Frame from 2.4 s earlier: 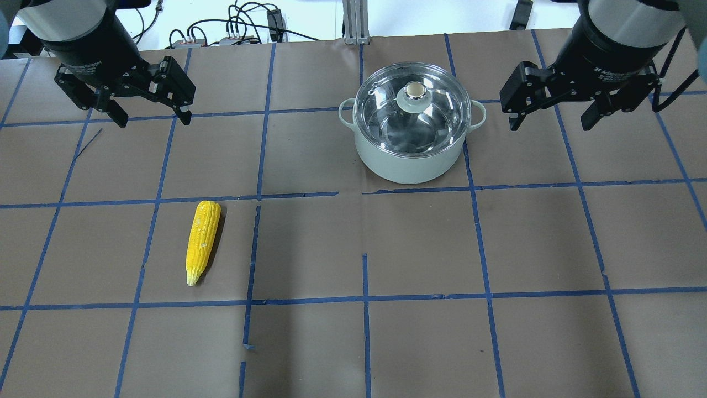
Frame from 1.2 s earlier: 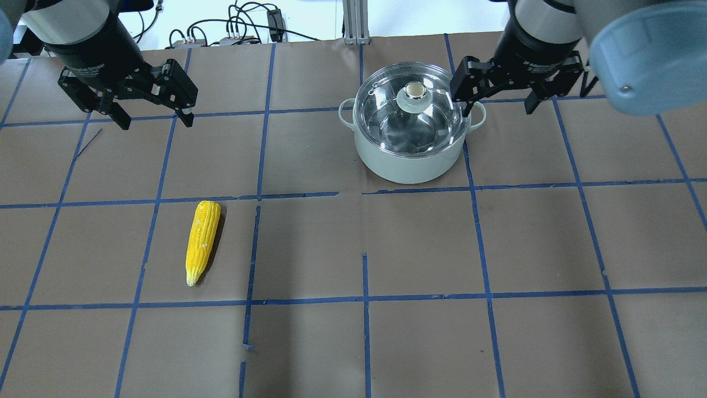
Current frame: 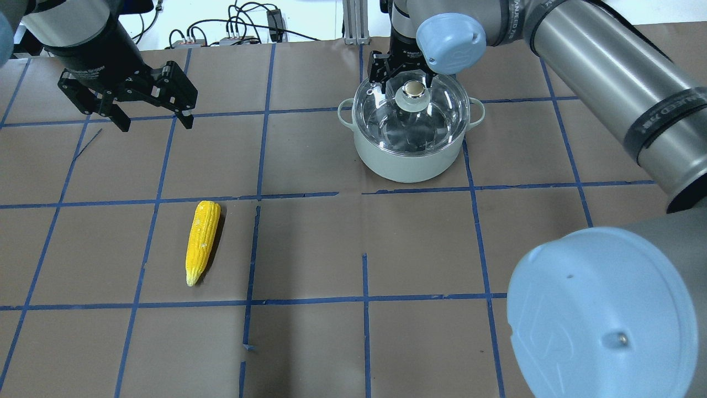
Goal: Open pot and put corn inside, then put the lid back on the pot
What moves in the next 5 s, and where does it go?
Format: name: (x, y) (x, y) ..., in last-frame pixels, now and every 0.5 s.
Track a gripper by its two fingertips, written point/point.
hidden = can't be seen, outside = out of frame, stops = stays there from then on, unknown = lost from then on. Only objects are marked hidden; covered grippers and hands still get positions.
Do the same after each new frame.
glass pot lid with knob: (412, 108) (412, 108) (412, 108) (412, 108) (412, 108) (414, 104) (418, 76) (470, 32) (507, 54) (524, 86) (529, 123)
robot's left gripper: (129, 125)/(188, 122) (129, 125)/(188, 122) (129, 125)/(188, 122) (129, 125)/(188, 122) (129, 125)/(188, 122) (129, 125)/(188, 122) (129, 127)/(188, 125) (151, 160)/(200, 161) (166, 203)/(207, 206) (168, 227)/(206, 230) (178, 229)/(213, 232)
robot's right gripper: (378, 85)/(418, 81) (386, 76)/(426, 71) (385, 81)/(424, 77) (388, 85)/(424, 81) (391, 92)/(422, 89) (396, 91)/(418, 88) (402, 59)/(426, 56) (455, 10)/(487, 8) (496, 25)/(535, 22) (509, 68)/(550, 64) (507, 109)/(545, 106)

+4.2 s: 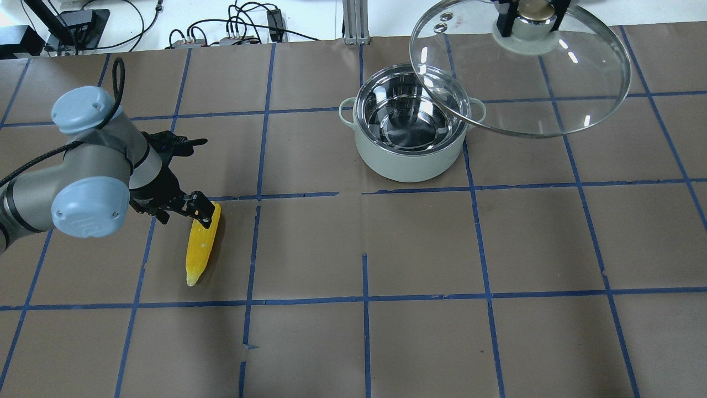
glass pot lid with knob: (520, 62) (526, 99) (531, 136) (532, 158) (531, 174) (529, 186) (527, 189) stops
yellow corn cob: (202, 241) (202, 241) (202, 241) (211, 221) (225, 192) (252, 154) (311, 121) (370, 96) (391, 104) (400, 109) (419, 117)
robot's left gripper: (165, 215)/(204, 218) (172, 229)/(208, 232) (182, 227)/(215, 229) (191, 223)/(207, 224) (206, 192)/(217, 193) (242, 139)/(254, 139) (298, 89)/(310, 88) (357, 80)/(369, 78) (378, 87)/(388, 86) (377, 91)/(401, 89) (366, 89)/(406, 86)
robot's right gripper: (500, 40)/(540, 36) (507, 84)/(547, 80) (510, 119)/(546, 116) (503, 150)/(537, 147) (504, 164)/(536, 161) (506, 167)/(538, 165) (503, 172)/(534, 170) stops

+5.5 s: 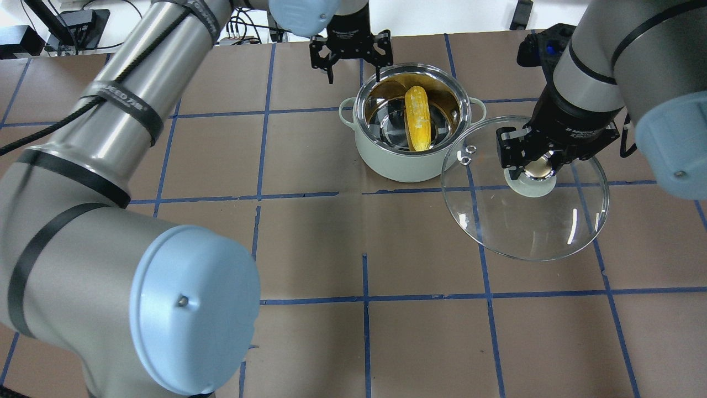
glass pot lid with knob: (525, 188) (534, 163) (509, 136) (477, 110) (449, 99) (421, 87) (415, 91) (414, 98) (413, 104) stops
robot's left gripper: (324, 74)/(367, 73) (249, 80)/(297, 80) (172, 108)/(227, 107) (152, 116)/(211, 114) stops
robot's right gripper: (503, 170)/(534, 167) (513, 147)/(544, 145) (500, 126)/(530, 124) (455, 93)/(482, 92) (417, 78)/(441, 76) (400, 69)/(423, 66) (393, 76)/(416, 73) (394, 85)/(416, 82) (396, 90)/(417, 87) stops

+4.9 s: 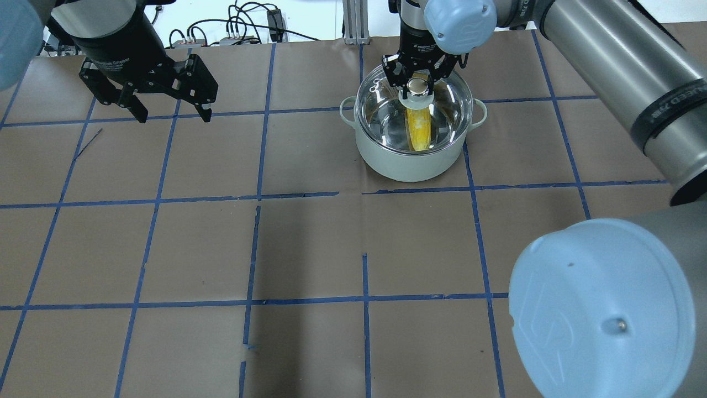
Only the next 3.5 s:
robot's left gripper: (146, 117)/(206, 115) (146, 117)/(206, 115) (147, 117)/(206, 116) (147, 117)/(206, 116) (147, 118)/(206, 117) (146, 117)/(206, 116) (145, 124)/(205, 122) (143, 133)/(204, 131)
robot's right gripper: (397, 91)/(419, 88) (389, 87)/(429, 81) (407, 64)/(451, 58) (477, 58)/(532, 55) (505, 122)/(563, 122) (510, 127)/(569, 126) (514, 122)/(574, 121) (513, 120)/(574, 117)

